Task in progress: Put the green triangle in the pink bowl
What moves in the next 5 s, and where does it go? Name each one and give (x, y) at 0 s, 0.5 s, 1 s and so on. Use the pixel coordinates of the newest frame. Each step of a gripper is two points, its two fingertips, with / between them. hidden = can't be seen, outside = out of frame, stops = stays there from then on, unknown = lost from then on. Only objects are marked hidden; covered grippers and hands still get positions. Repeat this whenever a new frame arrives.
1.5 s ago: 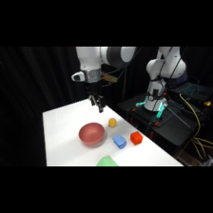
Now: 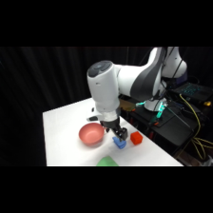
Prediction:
green triangular block: (108, 164) (108, 164) (108, 164) (108, 164) (106, 163) (103, 162) (100, 160) (93, 148) (88, 136) (92, 130) (93, 129)
black robot gripper: (107, 132)/(120, 141) (107, 145)/(121, 154) (102, 155)/(115, 165) (99, 159)/(111, 169) (98, 159)/(108, 168) (98, 159)/(105, 167) (97, 158)/(102, 164) (90, 145)/(94, 150) (84, 133)/(88, 138) (88, 127)/(92, 131) (90, 124)/(94, 128)

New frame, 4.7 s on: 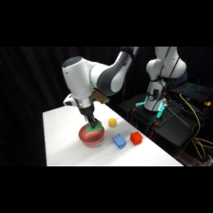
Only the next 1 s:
green triangular block: (94, 126) (93, 131) (92, 135)

